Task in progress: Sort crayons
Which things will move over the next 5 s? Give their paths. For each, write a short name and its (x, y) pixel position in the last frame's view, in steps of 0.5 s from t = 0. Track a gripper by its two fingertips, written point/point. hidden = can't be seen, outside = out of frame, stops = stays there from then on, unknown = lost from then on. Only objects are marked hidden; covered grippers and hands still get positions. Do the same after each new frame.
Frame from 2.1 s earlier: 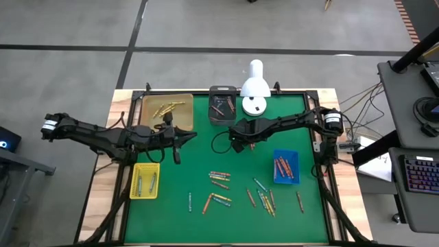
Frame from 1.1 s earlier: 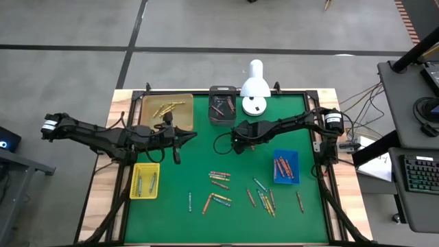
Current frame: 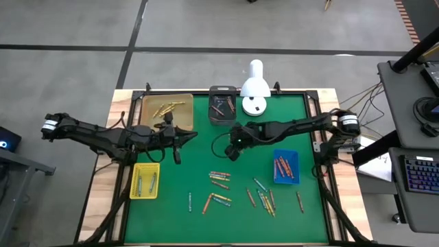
robot's left gripper: (197, 133)/(197, 133) (199, 135)/(199, 135) (200, 135)/(200, 135) (200, 135)/(200, 135) (204, 158)/(204, 158) (193, 188)/(193, 188) (189, 197)/(189, 197) (188, 197)/(192, 200) (187, 196)/(191, 198) (189, 196)/(189, 196) (175, 176)/(175, 176)
robot's right gripper: (231, 142)/(231, 142) (247, 166)/(247, 166) (290, 159)/(290, 158) (283, 162)/(286, 159) (269, 150)/(272, 146) (265, 150)/(267, 146) (264, 151)/(266, 147) (264, 156)/(265, 151) (262, 158)/(263, 154) (260, 161)/(262, 156) (257, 163)/(258, 158)

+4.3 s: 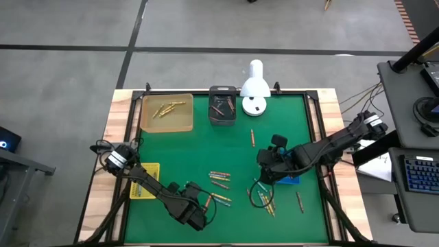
robot's left gripper: (189, 196)/(189, 196) (182, 184)/(182, 184) (163, 169)/(163, 169) (145, 173)/(146, 173) (143, 175)/(145, 176) (158, 170)/(160, 172) (186, 154)/(187, 157) (191, 146)/(192, 147) (197, 144)/(197, 146) (197, 139)/(198, 141) (197, 137)/(198, 139)
robot's right gripper: (261, 159)/(262, 154) (259, 162)/(261, 158) (254, 164)/(256, 159) (249, 165)/(251, 161) (247, 162)/(248, 157) (245, 161)/(246, 156) (238, 160)/(239, 157) (248, 141)/(249, 140) (253, 136)/(254, 134) (251, 138)/(255, 135) (250, 138)/(254, 136)

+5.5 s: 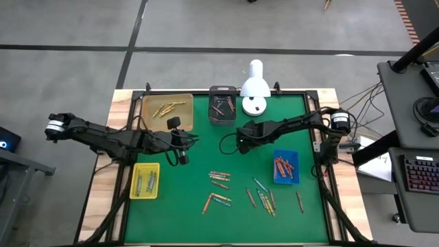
orange crayon: hidden hidden (224, 142) (227, 154) hidden hidden hidden hidden hidden hidden hidden
robot's left gripper: (198, 137)/(199, 138) (199, 136)/(200, 138) (203, 138)/(203, 139) (202, 137)/(202, 139) (203, 136)/(204, 137) (204, 134)/(205, 136) (205, 135)/(205, 137) (204, 137)/(205, 139) (204, 154)/(204, 155) (204, 164)/(203, 166) (211, 177)/(210, 178)
robot's right gripper: (251, 140)/(254, 139) (247, 139)/(247, 139) (225, 145)/(225, 144) (225, 156)/(225, 156) (257, 175)/(257, 175) (291, 169)/(292, 169) (291, 168)/(292, 168) (284, 167)/(287, 166) (280, 167)/(284, 163) (260, 165)/(262, 160) (249, 168)/(250, 164)

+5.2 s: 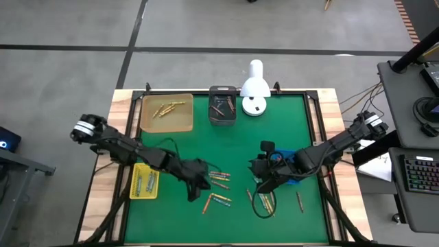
brown crayon: (220, 185) (220, 185) (220, 185) (220, 185) (220, 185) (219, 188) (216, 185) (215, 152) (212, 105) (215, 98) (218, 97)
robot's left gripper: (210, 188)/(210, 189) (220, 197)/(219, 199) (220, 185)/(219, 188) (218, 182)/(217, 188) (221, 184)/(219, 189) (220, 187)/(220, 188) (217, 186)/(217, 186) (217, 153)/(217, 153) (210, 106)/(210, 106) (210, 99)/(210, 99) (212, 99)/(212, 99)
robot's right gripper: (249, 166)/(249, 162) (249, 166)/(249, 162) (251, 166)/(251, 163) (249, 167)/(249, 164) (249, 167)/(249, 164) (248, 167)/(249, 164) (248, 167)/(249, 164) (248, 167)/(249, 164) (247, 164)/(248, 161) (243, 153)/(244, 150) (232, 144)/(233, 141)

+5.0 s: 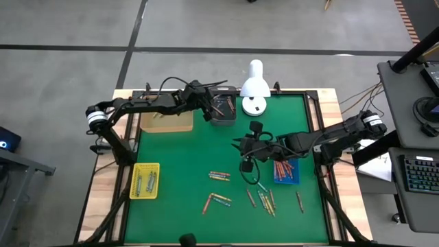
brown crayon: (218, 97) (219, 97) (221, 106) stops
robot's left gripper: (212, 99)/(212, 99) (215, 99)/(216, 100) (216, 100)/(218, 104) (218, 123)/(219, 127) (209, 146)/(210, 151) stops
robot's right gripper: (232, 144)/(233, 141) (230, 143)/(231, 140) (230, 143)/(231, 140) (230, 155)/(231, 152) (239, 164)/(241, 162) (248, 183)/(250, 182) (258, 177)/(260, 175) (260, 183)/(261, 181) (257, 184)/(261, 179) (255, 183)/(258, 178) (253, 177)/(253, 177)

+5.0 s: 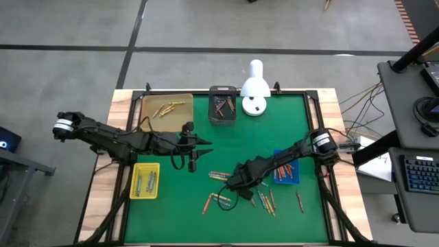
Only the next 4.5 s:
blue crayon: (261, 182) hidden (221, 167) (209, 164) (209, 164) (209, 165) (204, 163) (184, 172) (164, 172) hidden
robot's left gripper: (212, 144)/(213, 149) (213, 148)/(213, 154) (210, 163)/(209, 169) (211, 163)/(210, 168) (211, 163)/(211, 164) (211, 167)/(211, 167) (205, 164)/(205, 164) (180, 178)/(180, 178) (159, 177)/(159, 177) (141, 179)/(141, 179)
robot's right gripper: (253, 177)/(253, 177) (239, 164)/(239, 164) (219, 166)/(219, 166) (210, 164)/(210, 164) (209, 161)/(209, 161) (209, 163)/(209, 161) (214, 154)/(215, 147) stops

